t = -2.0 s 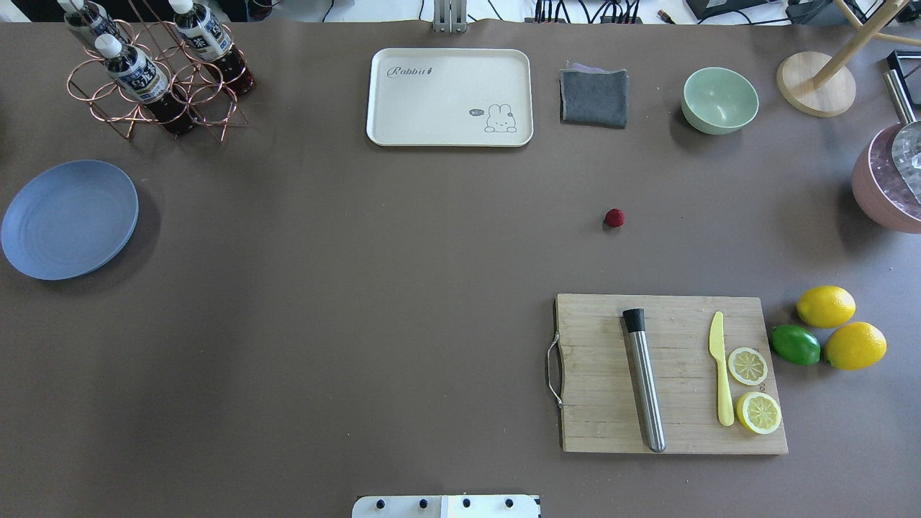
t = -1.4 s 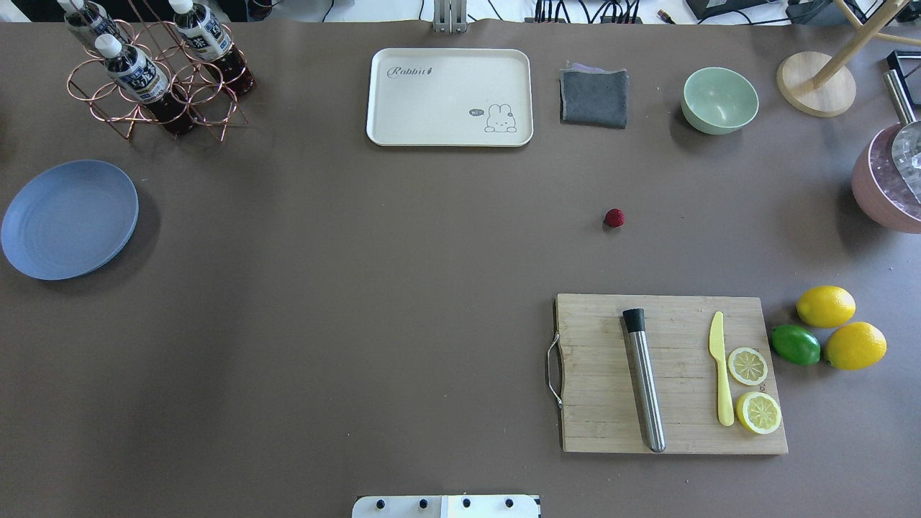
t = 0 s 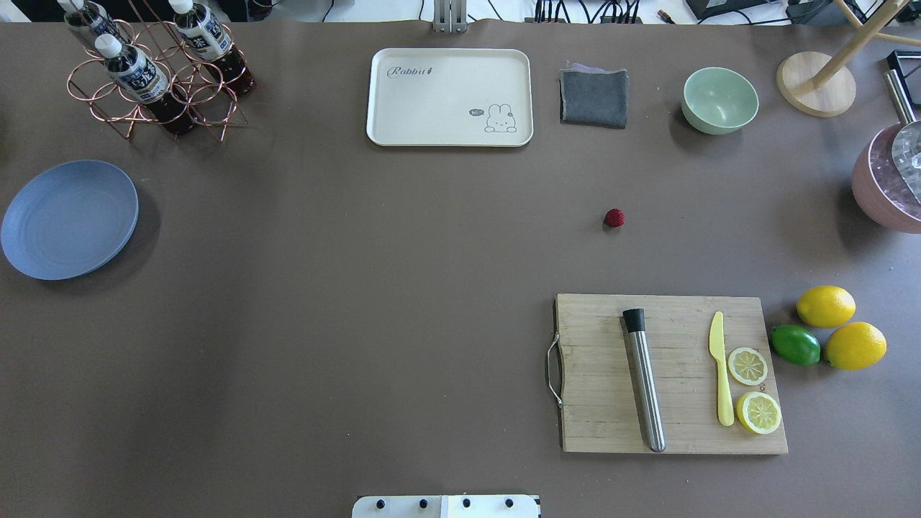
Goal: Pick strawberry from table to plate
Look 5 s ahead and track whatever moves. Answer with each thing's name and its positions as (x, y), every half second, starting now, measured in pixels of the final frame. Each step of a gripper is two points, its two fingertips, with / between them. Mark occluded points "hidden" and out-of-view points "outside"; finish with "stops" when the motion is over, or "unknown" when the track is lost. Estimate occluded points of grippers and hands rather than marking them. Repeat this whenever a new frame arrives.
robot's left gripper: outside outside outside outside outside outside outside outside/(28, 204) outside/(31, 211) outside/(28, 216) outside/(23, 218)

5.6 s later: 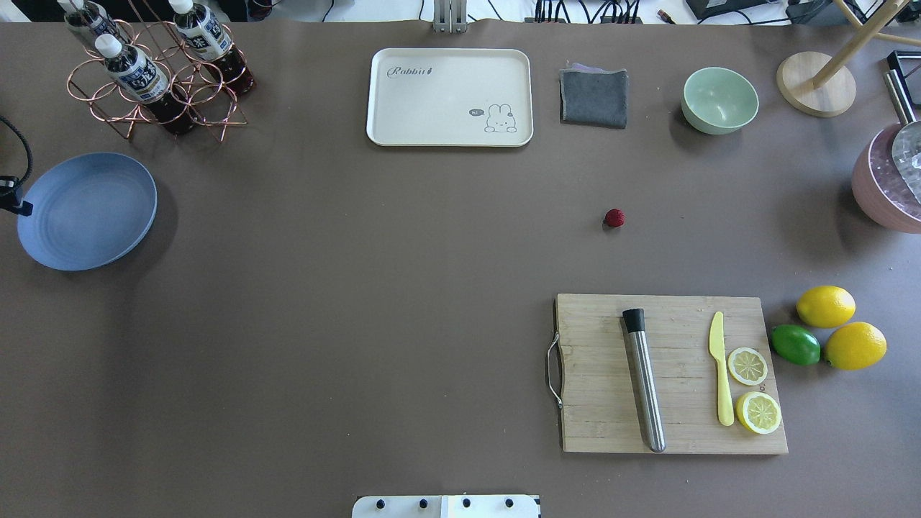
blue plate: (88, 211) (148, 187) (263, 198) (378, 226) (433, 272) (451, 288) stops
red strawberry: (614, 219) (614, 219) (614, 219) (614, 219) (614, 219) (614, 219) (603, 210) (584, 194) (543, 203) (465, 267) (456, 285)
robot's left gripper: (23, 213)/(25, 213) (84, 191)/(86, 190) (190, 215)/(192, 214) (308, 245)/(309, 244) (367, 291)/(370, 290) (381, 303)/(383, 303) (381, 308)/(394, 304) (341, 274)/(379, 260) (241, 218)/(285, 210) (164, 199)/(209, 198) (157, 198)/(204, 197)
robot's right gripper: outside (845, 183)/(898, 187) (725, 202)/(778, 207) (647, 204)/(698, 209) (611, 205)/(660, 207) (593, 218)/(639, 220) (602, 220)/(622, 221) (575, 198)/(593, 199) (498, 220)/(516, 224) (450, 271)/(468, 274) (444, 287)/(463, 289)

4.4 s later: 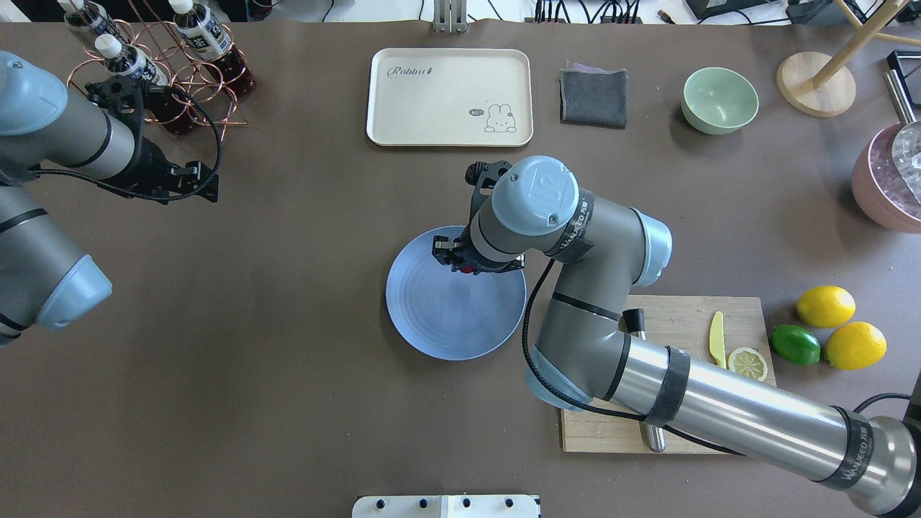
red strawberry: (466, 265) (457, 282) stops
robot's left gripper: (169, 200)/(214, 198) (157, 198)/(204, 197) (157, 198)/(204, 197) (141, 187)/(190, 185) (43, 171)/(102, 173) outside outside outside outside stops
robot's right gripper: (453, 265)/(471, 268) (444, 287)/(462, 289) (437, 283)/(474, 287) (476, 231)/(530, 241) (644, 184)/(700, 188) (850, 172)/(901, 165) outside outside outside stops

